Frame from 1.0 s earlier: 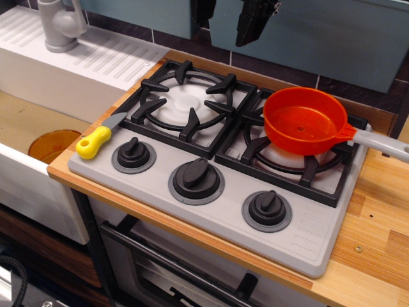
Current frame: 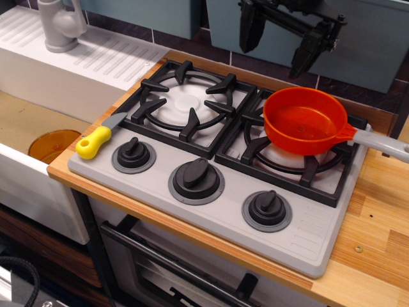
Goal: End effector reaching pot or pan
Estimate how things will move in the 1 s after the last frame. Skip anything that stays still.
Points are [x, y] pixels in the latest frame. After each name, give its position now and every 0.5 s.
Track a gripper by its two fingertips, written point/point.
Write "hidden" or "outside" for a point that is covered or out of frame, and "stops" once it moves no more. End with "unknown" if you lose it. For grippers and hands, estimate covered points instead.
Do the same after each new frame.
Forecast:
black robot gripper: [245, 52]/[292, 78] [236, 66]/[281, 90] [233, 90]/[277, 114]

